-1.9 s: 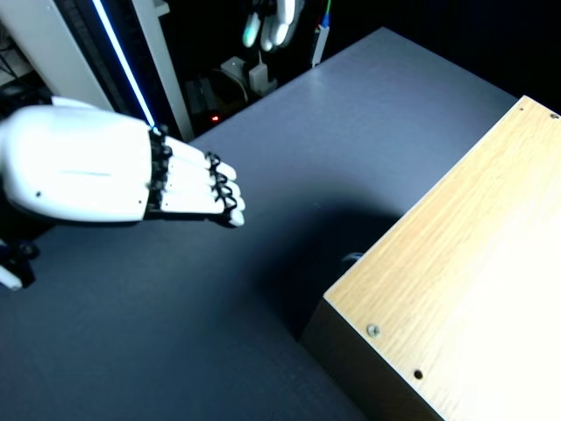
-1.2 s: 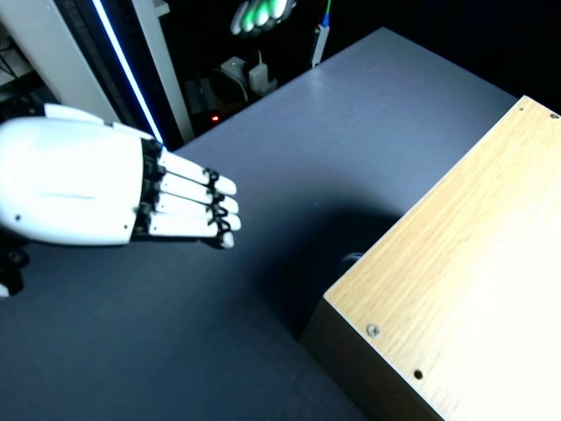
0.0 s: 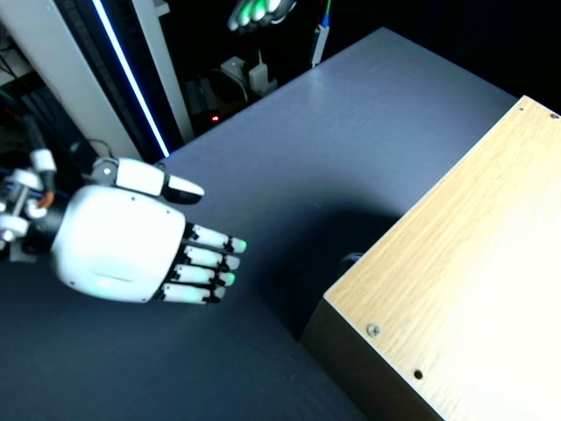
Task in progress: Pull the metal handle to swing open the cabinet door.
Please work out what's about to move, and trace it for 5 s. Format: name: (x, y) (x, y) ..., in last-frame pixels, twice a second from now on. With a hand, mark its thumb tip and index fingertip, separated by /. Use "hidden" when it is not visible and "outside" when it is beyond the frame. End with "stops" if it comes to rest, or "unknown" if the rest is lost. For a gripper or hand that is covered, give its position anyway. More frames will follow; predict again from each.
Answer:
reddish-brown cabinet door: hidden hidden hidden hidden hidden hidden hidden (366, 219) (365, 214) (362, 208) (362, 208)
left robot hand: (203, 192)/(245, 246) (244, 188)/(282, 245) (282, 210)/(314, 273) (292, 228)/(320, 290) (307, 222)/(331, 280) (316, 220)/(339, 280) (316, 210)/(335, 269) (303, 190)/(315, 243) (279, 170)/(296, 230) (245, 159)/(276, 228) (197, 176)/(243, 245)

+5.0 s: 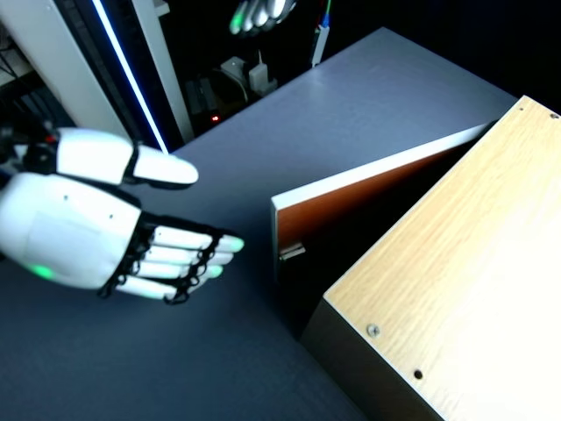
reddish-brown cabinet door: (362, 208) (362, 208) (362, 208) (362, 208) (360, 199) (357, 183) (355, 171) (355, 168) (355, 166) (356, 161) (359, 154)
left robot hand: (197, 176)/(243, 245) (203, 204)/(255, 279) (219, 214)/(273, 291) (230, 200)/(284, 271) (227, 180)/(279, 241) (217, 151)/(269, 208) (207, 116)/(265, 173) (217, 101)/(277, 159) (232, 91)/(291, 150) (237, 82)/(294, 140) (235, 73)/(288, 129)

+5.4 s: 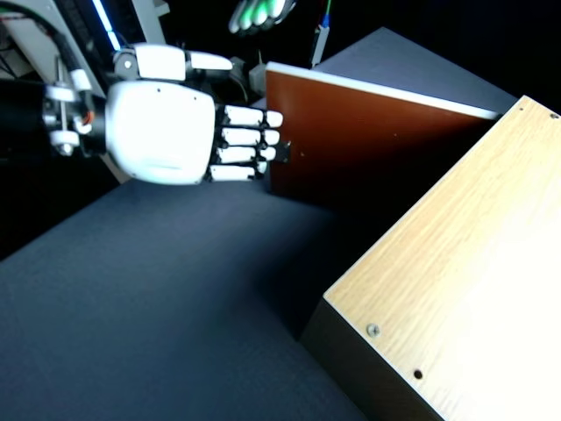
reddish-brown cabinet door: (361, 147) (361, 147) (362, 145) (366, 141) (370, 136) (373, 132) (375, 130) (379, 127) stops
left robot hand: (232, 65)/(282, 119) (243, 88)/(291, 140) (252, 90)/(298, 138) (251, 79)/(297, 125) (247, 67)/(295, 110) (243, 59)/(292, 97) (245, 50)/(296, 85) (251, 43)/(303, 74) (258, 45)/(309, 72) (266, 62)/(320, 91) (276, 94)/(332, 124)

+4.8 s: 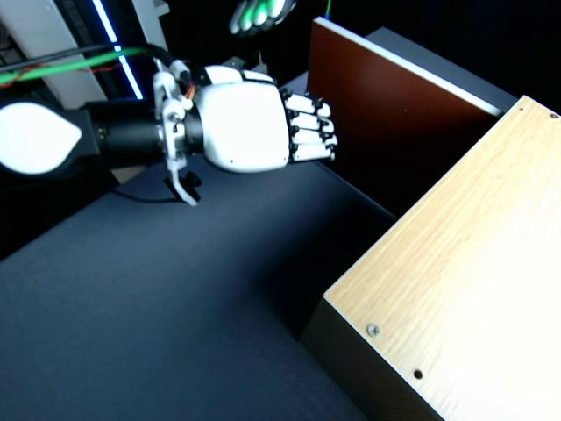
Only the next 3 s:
left robot hand: (274, 82)/(330, 111) (280, 122)/(336, 154) (280, 155)/(337, 189) (270, 191)/(332, 226) (266, 188)/(325, 223) (256, 168)/(314, 201) (240, 144)/(299, 175)

